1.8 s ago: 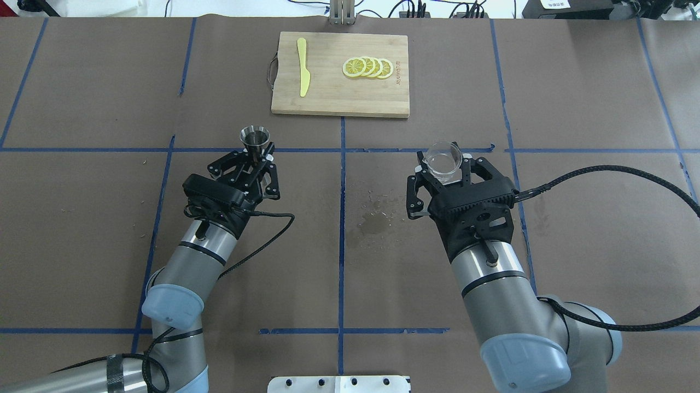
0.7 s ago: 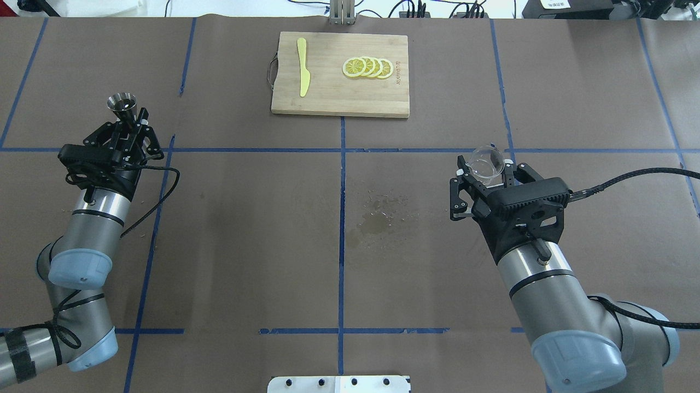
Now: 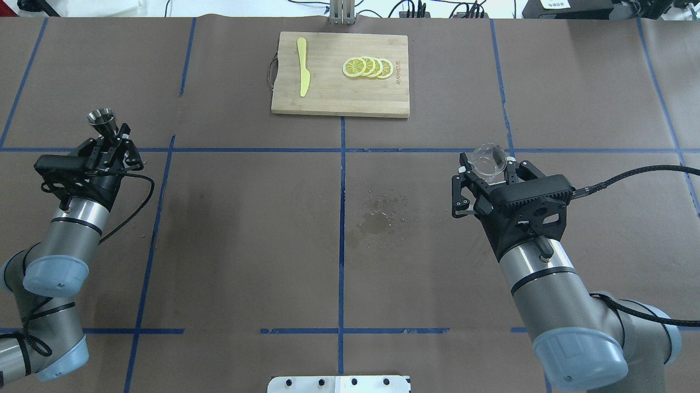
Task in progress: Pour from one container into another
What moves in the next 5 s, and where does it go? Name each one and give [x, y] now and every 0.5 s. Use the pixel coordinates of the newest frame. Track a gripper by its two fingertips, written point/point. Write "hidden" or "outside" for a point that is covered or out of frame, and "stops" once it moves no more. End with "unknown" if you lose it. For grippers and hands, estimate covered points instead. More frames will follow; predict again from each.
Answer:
steel jigger: [110, 130] [89, 131] [73, 131] [71, 134] [70, 137] [68, 141] [74, 147] [80, 154] [88, 162] [98, 172] [99, 173]
robot's left gripper: [118, 124]/[128, 125] [96, 126]/[105, 126] [82, 123]/[91, 122] [83, 127]/[92, 125] [75, 125]/[84, 123] [73, 130]/[83, 129] [77, 136]/[87, 134] [86, 144]/[95, 142] [95, 154]/[104, 153] [103, 162]/[112, 161] [104, 163]/[113, 162]

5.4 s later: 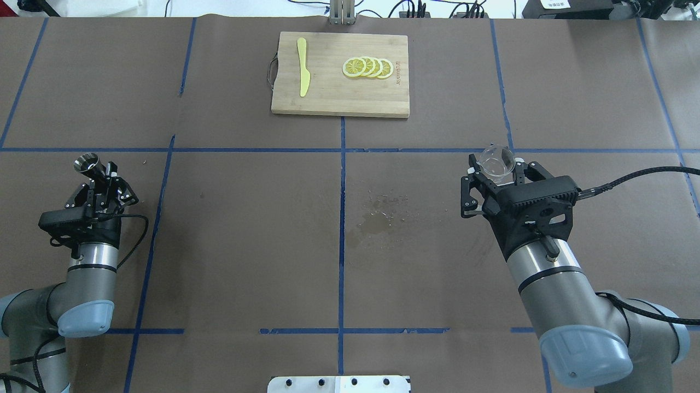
steel jigger: [100, 174] [102, 176] [108, 183] stops
small clear glass beaker: [497, 166] [511, 172] [522, 177] [528, 180] [532, 182] [534, 184] [534, 184] [534, 186] [553, 194] [562, 204] [563, 216]
robot's left gripper: [104, 164]/[114, 163] [104, 164]/[115, 163] [101, 165]/[118, 163] [99, 166]/[121, 163] [93, 176]/[135, 170] [106, 186]/[146, 181] [87, 192]/[129, 188] [77, 204]/[120, 202] [75, 214]/[117, 213] [75, 221]/[117, 220] [73, 229]/[115, 228]
robot's right gripper: [472, 156]/[502, 149] [490, 163]/[519, 158] [499, 167]/[527, 161] [505, 170]/[533, 165] [509, 172]/[537, 168] [511, 174]/[538, 170] [511, 175]/[538, 171] [511, 176]/[539, 172] [531, 185]/[557, 181] [551, 193]/[577, 193] [551, 202]/[575, 205]

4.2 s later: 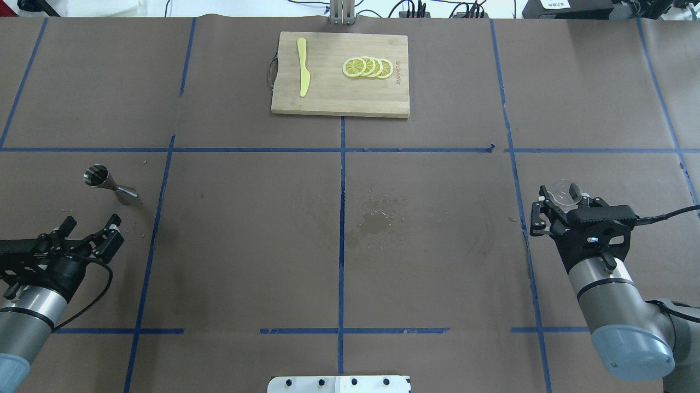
small clear glass beaker: [561, 196] [562, 208] [564, 220] [554, 229] [545, 231] stops
robot's left gripper: [76, 217]/[118, 216] [74, 223]/[116, 222] [70, 231]/[112, 231] [70, 233]/[112, 233] [71, 233]/[113, 232] [71, 233]/[113, 233] [71, 233]/[113, 233] [75, 236]/[117, 235] [80, 252]/[128, 253] [91, 237]/[144, 239] [125, 224]/[176, 229]
robot's right gripper: [542, 187]/[568, 185] [553, 196]/[578, 198] [549, 208]/[572, 210] [541, 217]/[564, 220] [527, 219]/[548, 222] [531, 216]/[553, 219] [530, 215]/[571, 220] [534, 224]/[576, 229] [547, 243]/[591, 247] [548, 261]/[594, 264] [586, 243]/[634, 241]

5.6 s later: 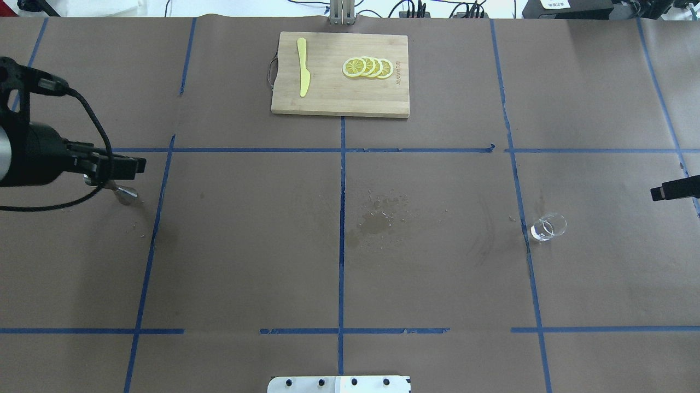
robot's left gripper: [91, 147]/[139, 163] outside/[27, 106] outside outside outside outside outside outside outside outside outside
robot's right gripper: [656, 195]/[699, 191] outside outside outside outside outside outside outside outside outside outside

